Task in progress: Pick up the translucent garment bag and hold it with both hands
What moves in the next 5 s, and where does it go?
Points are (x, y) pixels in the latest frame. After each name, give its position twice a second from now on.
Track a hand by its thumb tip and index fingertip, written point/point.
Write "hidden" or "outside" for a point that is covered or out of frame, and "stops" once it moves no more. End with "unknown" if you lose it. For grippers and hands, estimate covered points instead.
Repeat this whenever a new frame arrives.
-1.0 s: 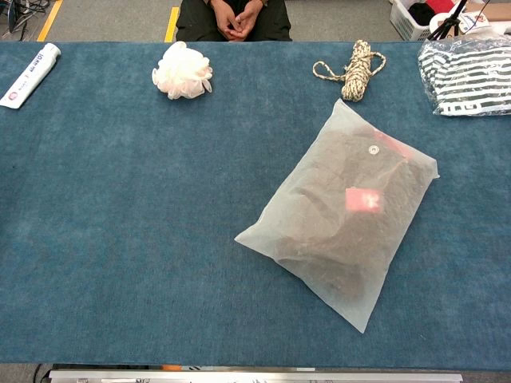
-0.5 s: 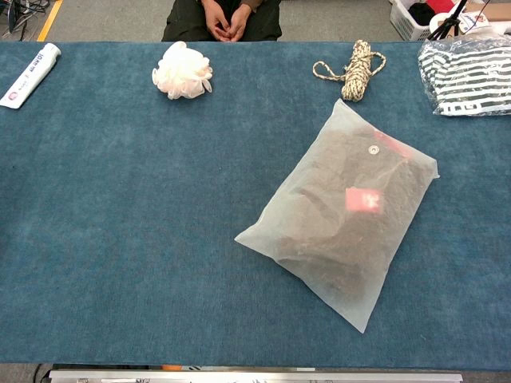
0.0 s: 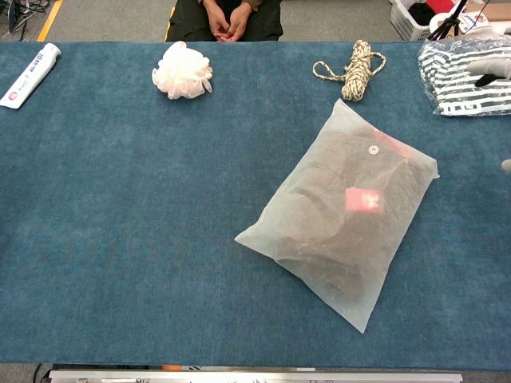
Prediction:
translucent garment bag: (343, 211) (343, 211) (339, 213) (331, 213) (336, 199) (349, 173) (345, 140) (314, 106) (267, 83) (217, 65) (190, 61)
right robot hand: (502, 165)/(468, 68) (442, 195)/(382, 133) (409, 190)/(346, 147) (390, 188)/(337, 150) (390, 180)/(362, 144) (407, 168)/(393, 127) (412, 141)/(403, 101) (391, 102)/(387, 66) (354, 67)/(349, 27) (312, 50)/(307, 2) (281, 42)/(275, 0)
left robot hand: outside outside outside outside outside outside outside outside (46, 162)/(73, 114) (79, 156)/(104, 119) (125, 124)/(121, 116)
human hand on the left: (228, 29)/(228, 36) (237, 28)/(238, 35) (240, 24)/(241, 32) (241, 20)/(242, 29) (241, 23)/(242, 30) (239, 25)/(241, 32) (239, 25)/(241, 33) (240, 25)/(241, 33) outside outside outside
human hand on the right: (229, 34)/(224, 38) (239, 32)/(234, 38) (241, 29)/(237, 35) (242, 25)/(238, 32) (242, 27)/(237, 34) (240, 29)/(236, 35) (240, 29)/(236, 35) (240, 29)/(236, 35) outside outside outside

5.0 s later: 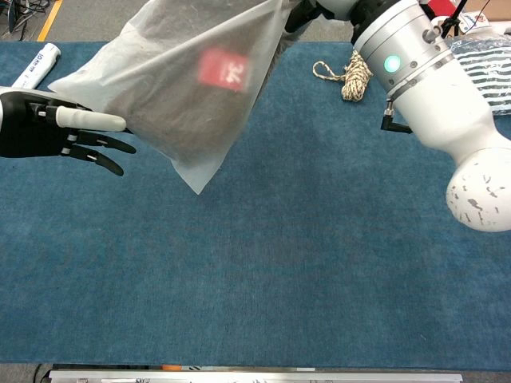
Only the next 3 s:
translucent garment bag: (190, 61) (180, 57) (170, 50) (161, 48) (161, 49) (157, 57) (152, 56)
right robot hand: (281, 42)/(275, 0) (259, 34)/(251, 0) (248, 24)/(239, 0) (238, 23)/(228, 0) (236, 27)/(225, 0) (228, 39)/(218, 0) (242, 43)/(238, 22)
left robot hand: (125, 124)/(121, 116) (143, 111)/(133, 109) (137, 116)/(128, 107) (135, 118)/(133, 107) (138, 113)/(133, 103) (142, 122)/(128, 109) (111, 97)/(97, 86)

